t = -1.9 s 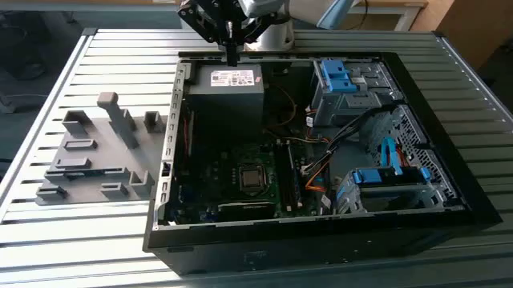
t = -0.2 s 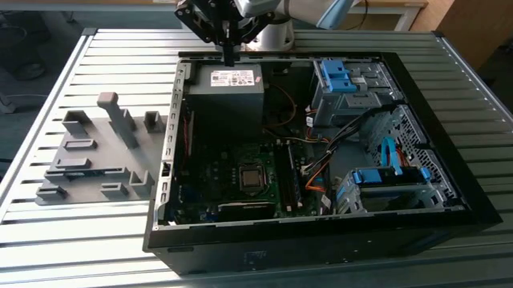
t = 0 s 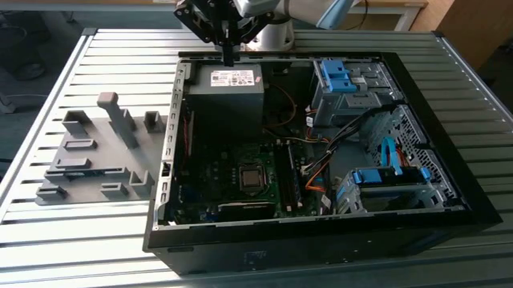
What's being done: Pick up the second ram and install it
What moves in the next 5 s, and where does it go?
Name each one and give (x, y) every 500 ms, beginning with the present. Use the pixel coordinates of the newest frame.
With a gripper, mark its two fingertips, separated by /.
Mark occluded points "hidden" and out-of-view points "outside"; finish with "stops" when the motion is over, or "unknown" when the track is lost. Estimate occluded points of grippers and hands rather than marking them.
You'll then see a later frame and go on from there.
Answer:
gripper: (230, 76)/(230, 76) (229, 76)/(229, 76) (228, 76)/(228, 76) (227, 76)/(227, 76) (226, 76)/(226, 76) (225, 76)/(225, 76) (224, 76)/(223, 76) (222, 76)/(222, 76) stops

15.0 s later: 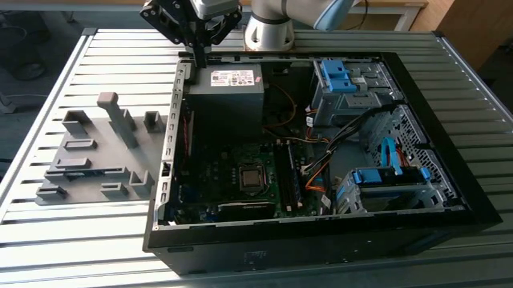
gripper: (204, 77)/(204, 77) (204, 77)/(203, 77) (203, 77)/(202, 77) (201, 77)/(201, 77) (200, 77)/(199, 77) (198, 77)/(198, 77) (197, 77)/(196, 77) (196, 77)/(195, 77) stops

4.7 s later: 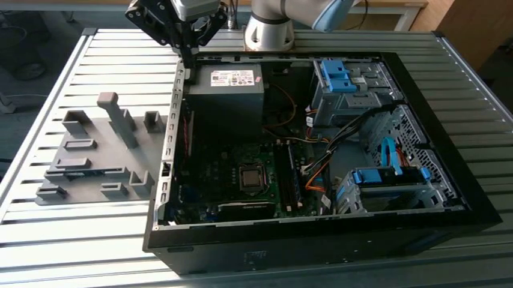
gripper: (193, 78)/(193, 78) (192, 78)/(192, 78) (191, 78)/(191, 78) (190, 78)/(189, 78) (189, 78)/(188, 78) (187, 78)/(187, 78) (186, 78)/(186, 78) (185, 78)/(185, 78) stops

